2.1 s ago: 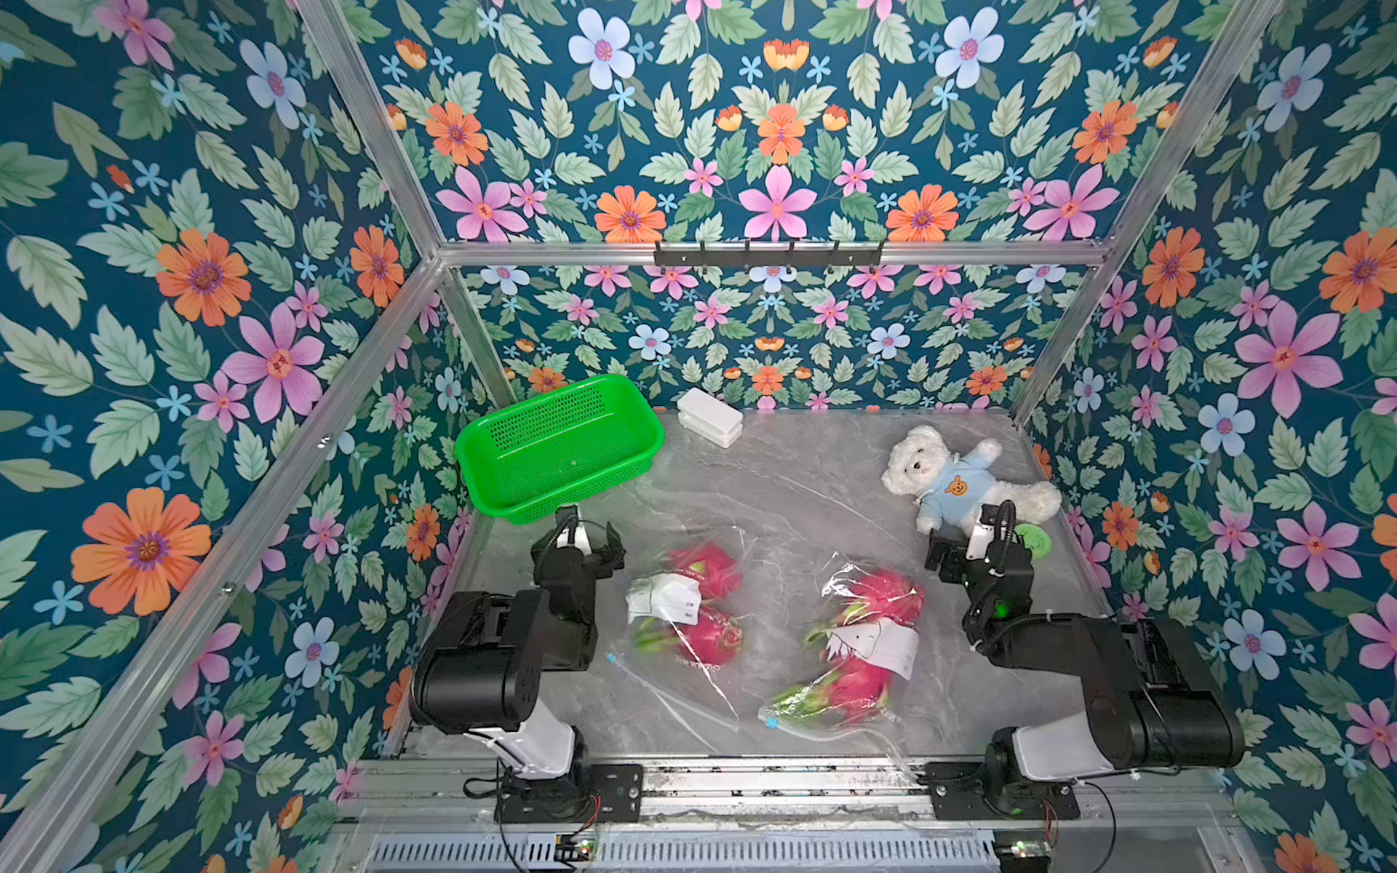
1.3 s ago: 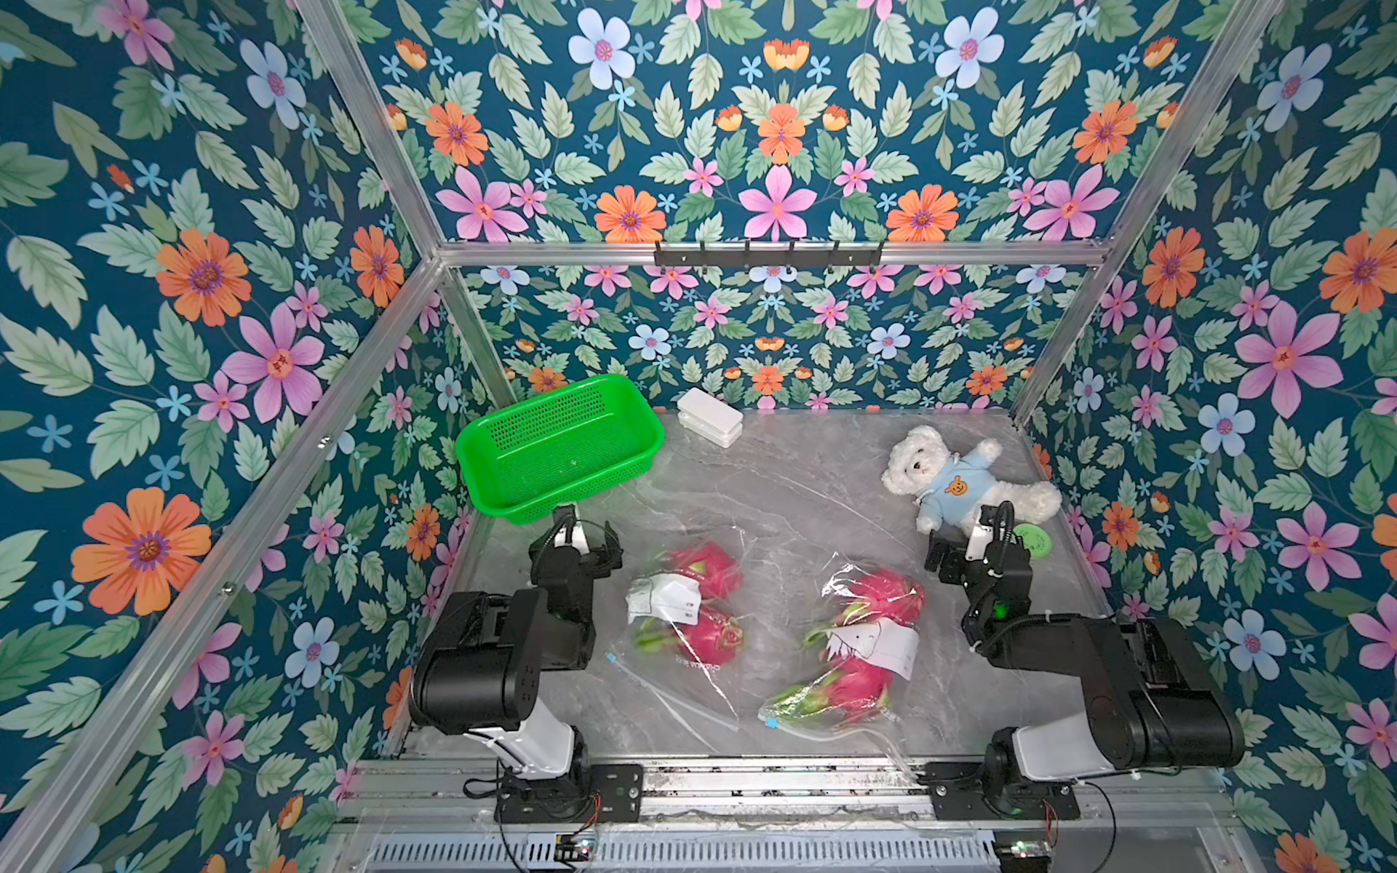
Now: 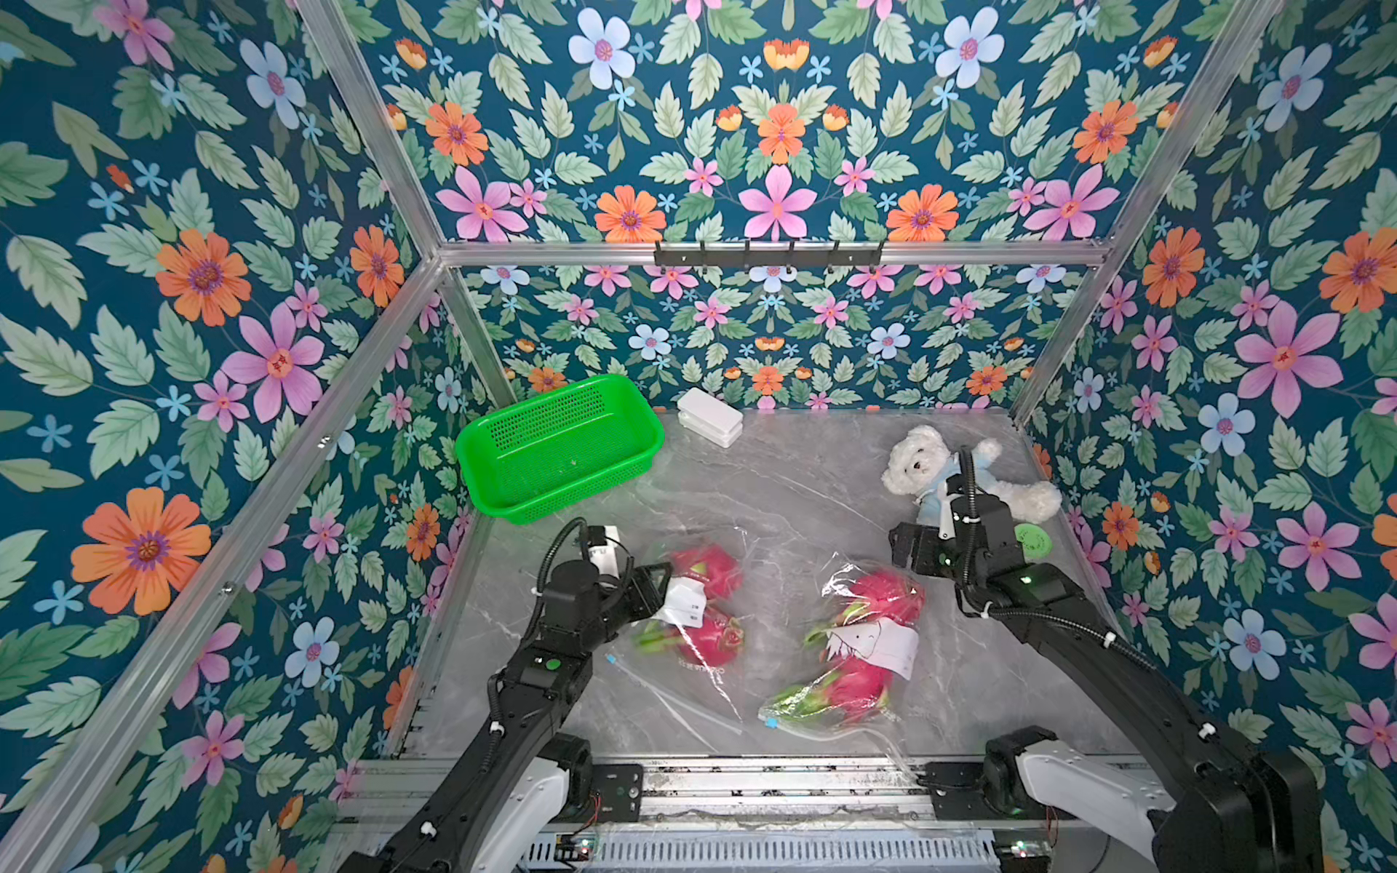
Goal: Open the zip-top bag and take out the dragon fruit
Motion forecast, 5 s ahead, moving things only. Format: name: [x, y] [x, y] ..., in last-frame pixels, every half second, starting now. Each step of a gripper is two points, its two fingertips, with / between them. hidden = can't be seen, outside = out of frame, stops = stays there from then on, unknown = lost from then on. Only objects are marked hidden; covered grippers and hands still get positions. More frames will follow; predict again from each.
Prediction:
clear zip-top bag with white label: [688, 624] [727, 596] [741, 539] [744, 524] [746, 522] [758, 523] [765, 520] [775, 523] [779, 517] stops
pink dragon fruit: [701, 637] [731, 618] [747, 559] [749, 543] [749, 542] [762, 542] [765, 545] [773, 542] [778, 537] stops
pink dragon fruit: [703, 574] [744, 550] [756, 502] [756, 487] [755, 487] [765, 489] [772, 487] [779, 489] stops
robot's left gripper: [653, 575]/[672, 569] [716, 537]/[716, 537] [732, 465]/[739, 462] [665, 531]/[696, 524] [698, 537]/[707, 538] [727, 531]/[728, 531] [747, 518]/[747, 518] [736, 505]/[744, 505] [691, 512]/[717, 526] [718, 476]/[734, 492] [741, 485]/[742, 486]
robot's right gripper: [890, 536]/[941, 543] [865, 538]/[914, 538] [823, 544]/[868, 538] [782, 545]/[819, 536] [776, 545]/[812, 535] [764, 555]/[797, 536] [758, 573]/[791, 540] [772, 539]/[772, 538] [800, 502]/[800, 502] stops

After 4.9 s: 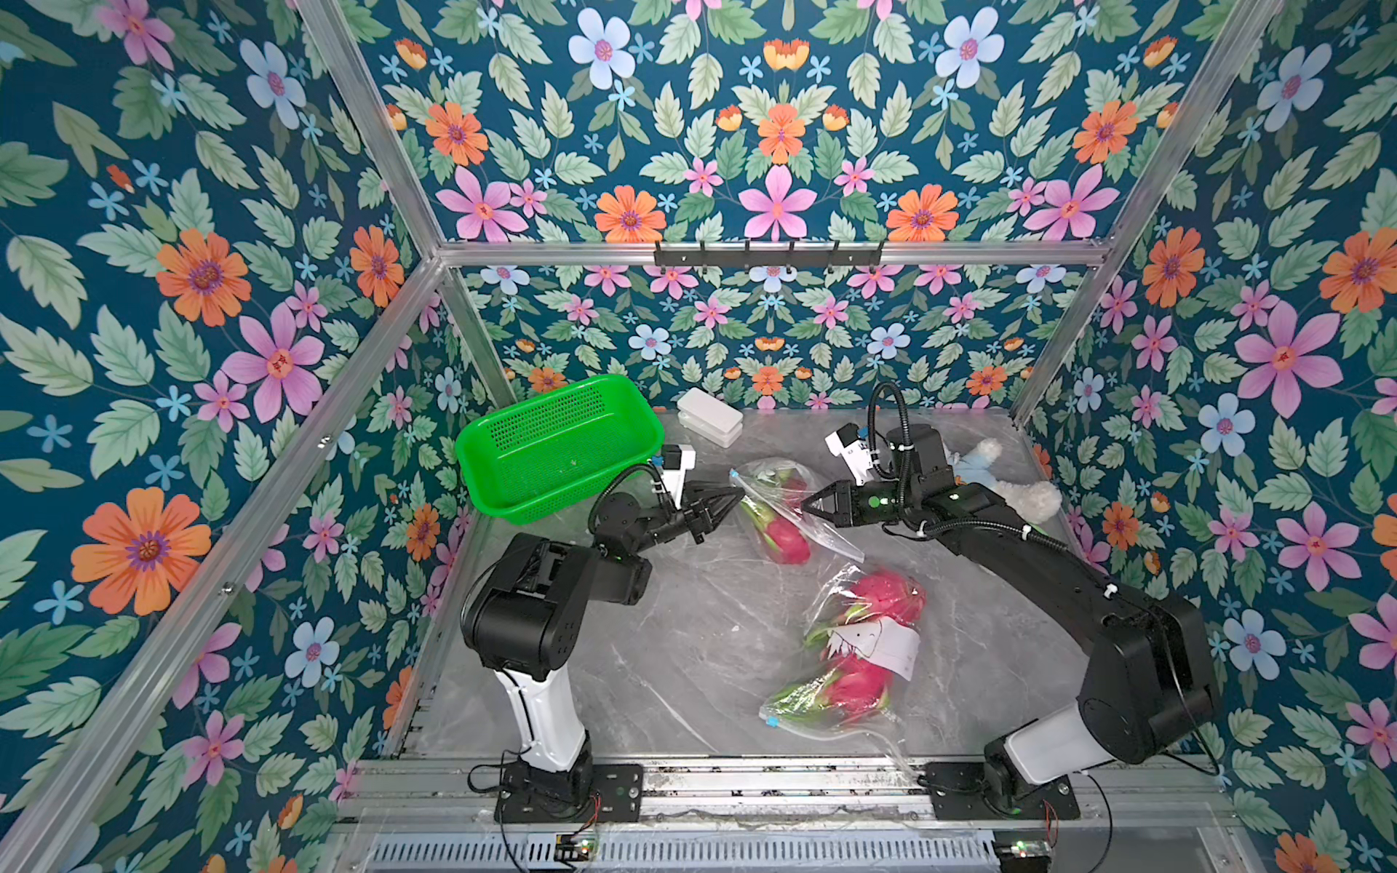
clear zip-top bag with white label: [786, 515] [801, 524] [806, 543] stops
pink dragon fruit: [784, 537] [797, 541] [806, 563] stops
pink dragon fruit: [784, 491] [792, 511] [794, 539] [794, 543] stops
robot's left gripper: [739, 485]/[742, 490] [758, 495]/[758, 495] [774, 509]/[774, 509] [770, 508]/[770, 508] [720, 477]/[742, 499] [775, 473]/[784, 507] [795, 471]/[797, 500] [804, 492]/[804, 493] [803, 491]/[803, 491] [807, 501]/[807, 501] [806, 502]/[806, 502]
robot's right gripper: [803, 505]/[803, 505] [807, 495]/[822, 493] [792, 501]/[808, 492] [771, 518]/[781, 510] [792, 516]/[792, 516] [811, 516]/[811, 516] [808, 519]/[808, 519] [818, 514]/[819, 514] [815, 495]/[823, 487] stops

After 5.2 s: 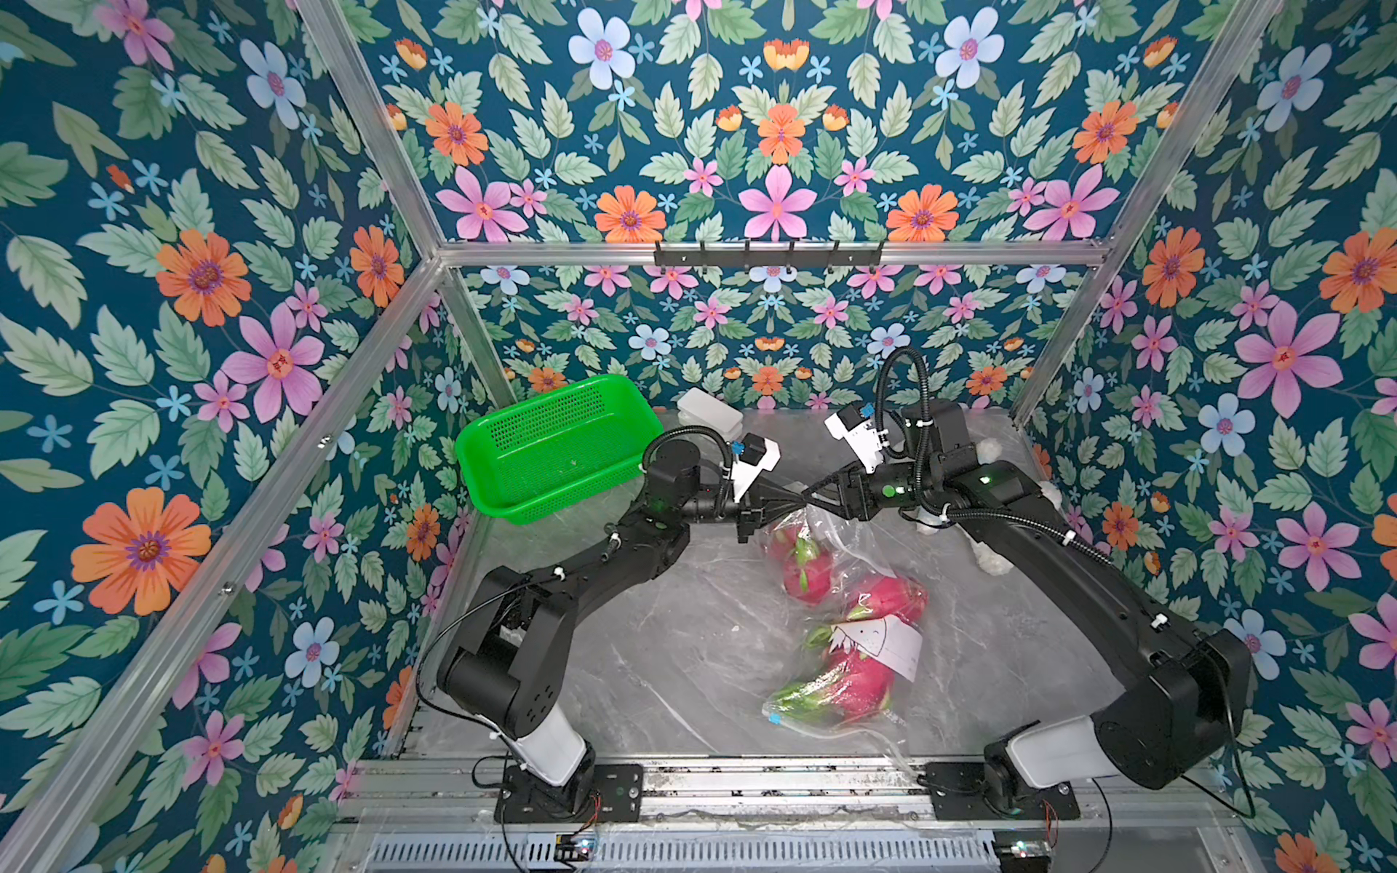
robot's left gripper: [806, 502]/[806, 502] [805, 503]/[805, 503] [805, 502]/[805, 502] [800, 499]/[800, 499] [782, 475]/[782, 476] [786, 472]/[789, 490] [803, 490]/[801, 505] [809, 493]/[807, 501] [811, 499]/[810, 500] [812, 501]/[811, 502] [786, 470]/[786, 471]
robot's right gripper: [803, 495]/[814, 489] [806, 496]/[807, 496] [803, 497]/[807, 495] [805, 498]/[806, 498] [798, 514]/[799, 513] [809, 510]/[810, 509] stops

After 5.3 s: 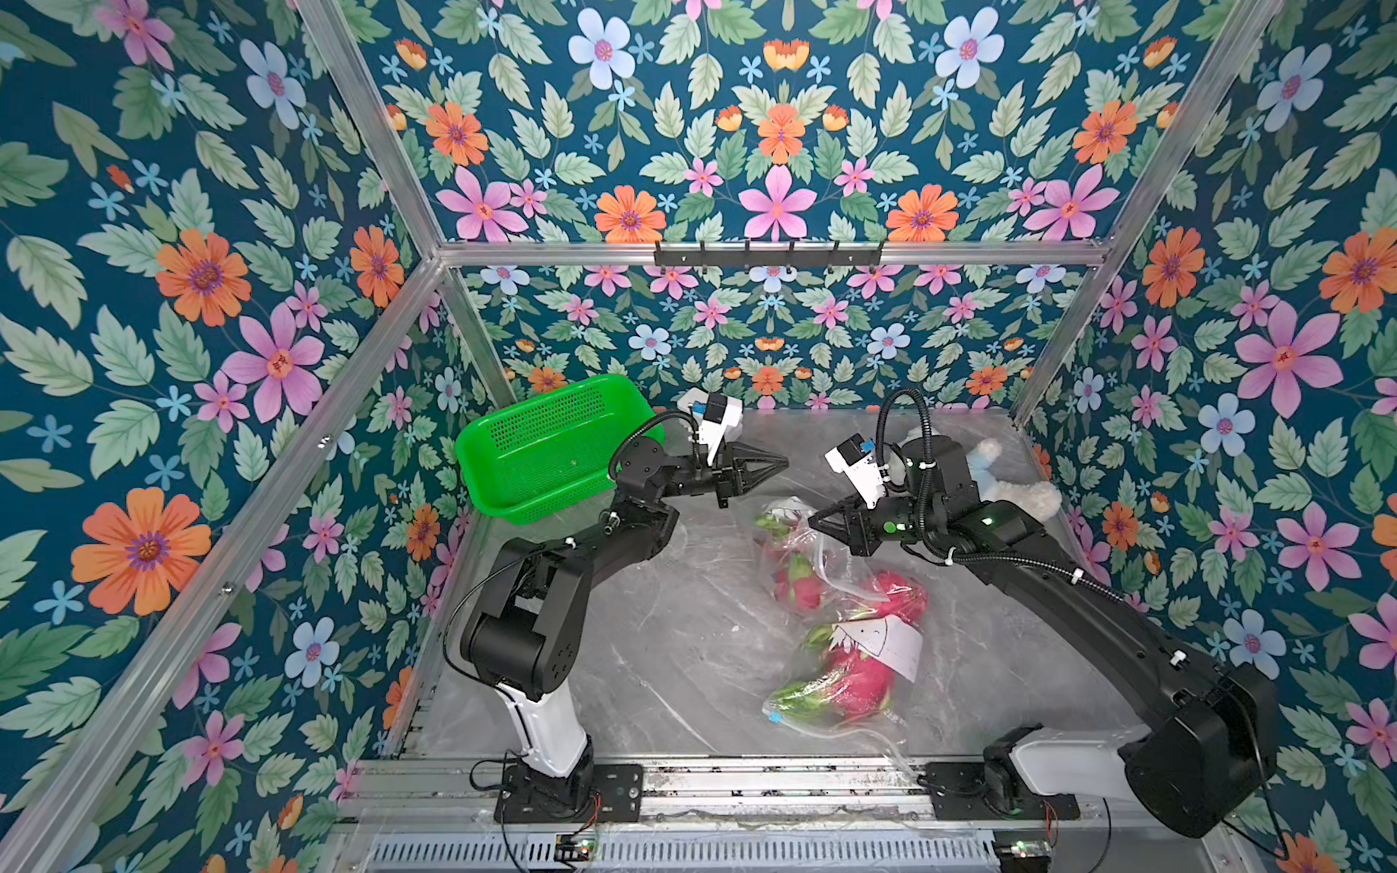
robot's left gripper: [788, 461]/[788, 462] [805, 490]/[805, 502] [814, 503]/[814, 504] [800, 496]/[800, 497] [789, 474]/[789, 475] [800, 483]/[802, 496] [816, 503]/[816, 510] [815, 507]/[815, 507] [809, 489]/[809, 489] stops

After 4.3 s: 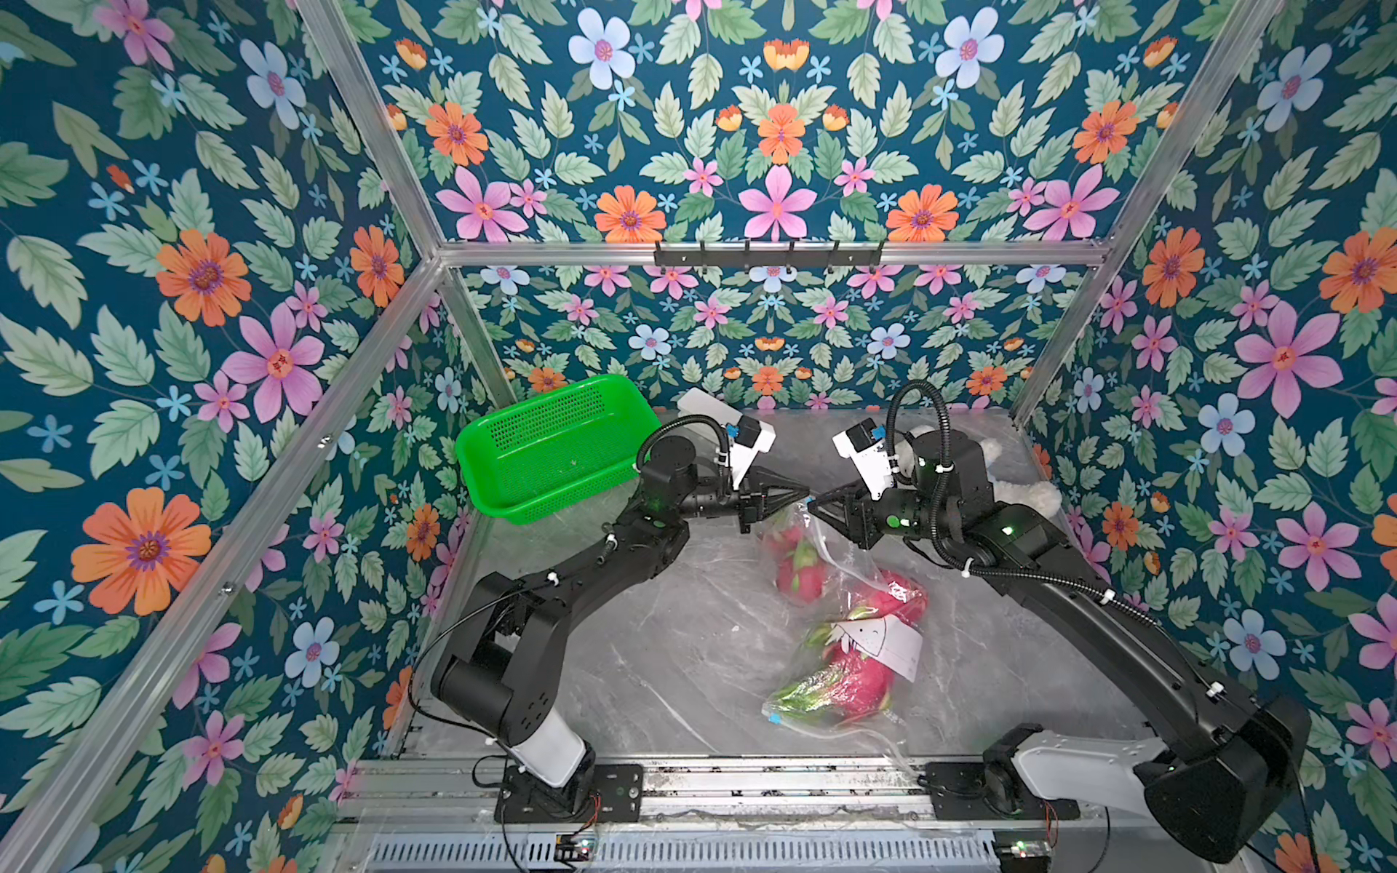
clear zip-top bag with white label: [814, 559] [813, 559] [812, 557] [802, 543] [793, 529] [786, 519] stops
pink dragon fruit: [808, 576] [806, 576] [806, 576] [796, 566] [786, 555] [779, 548] [768, 542] [766, 538] [775, 542] stops
pink dragon fruit: [799, 552] [798, 552] [797, 552] [791, 544] [786, 536] stops
robot's left gripper: [808, 489]/[808, 490] [808, 492]/[808, 492] [802, 484]/[803, 484] [787, 462]/[787, 463] [742, 425]/[742, 425] [740, 429]/[741, 429] [749, 428]/[749, 428] [758, 429]/[758, 430] stops
robot's right gripper: [808, 507]/[816, 501] [805, 504]/[810, 500] [804, 503]/[806, 502] [807, 513]/[808, 513] [823, 543]/[824, 542] [833, 558]/[834, 557] [829, 537]/[847, 528] [802, 501]/[827, 491] [799, 496]/[800, 496] [831, 488]/[831, 488] [800, 502]/[812, 498]

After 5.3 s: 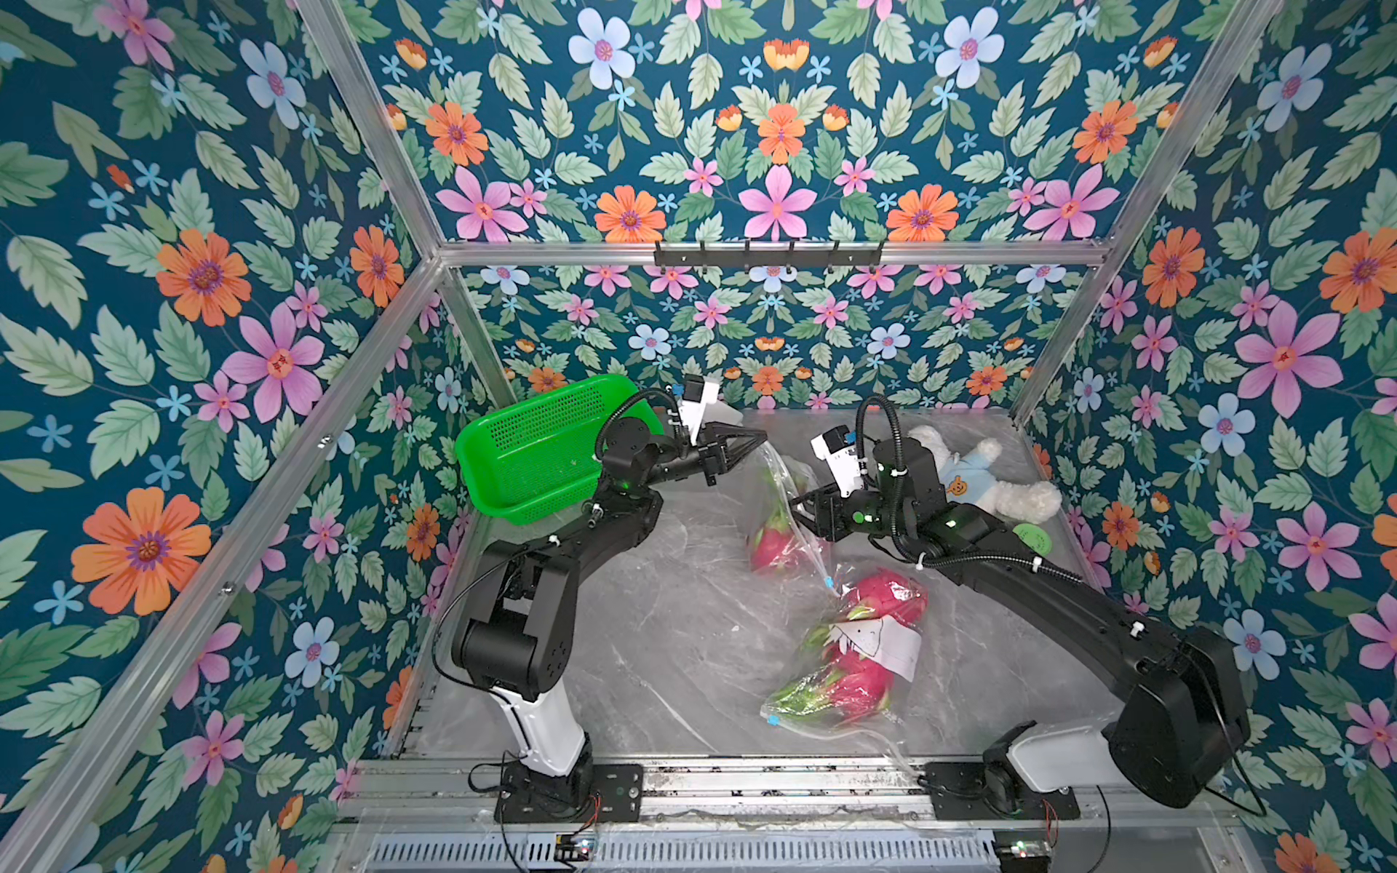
clear zip-top bag with white label: [788, 517] [797, 526] [801, 539] [803, 543] [800, 545] [798, 548] [796, 548] [794, 548] [794, 546] [798, 540] [806, 534]
pink dragon fruit: [773, 546] [792, 554] [797, 570] [797, 570] [787, 568] [784, 571] [780, 573] [779, 572] [786, 569] [797, 566] [820, 555]
robot's left gripper: [765, 433]/[765, 433] [750, 437]/[765, 448] [762, 500]/[794, 508] [781, 512]/[783, 513] [785, 508]/[786, 509] [783, 507]/[784, 507] [778, 510]/[779, 510] [777, 509]/[778, 509] [774, 518]/[774, 518] [755, 492]/[762, 493] [760, 490]/[770, 493]
robot's right gripper: [785, 506]/[797, 501] [811, 487]/[811, 487] [812, 486]/[812, 486] [823, 484]/[823, 484] [799, 521]/[799, 521] [782, 532]/[782, 532] [780, 549]/[790, 543] [765, 553]/[781, 540] [757, 540]/[771, 529] [778, 533]/[780, 531] [798, 500]/[801, 499]

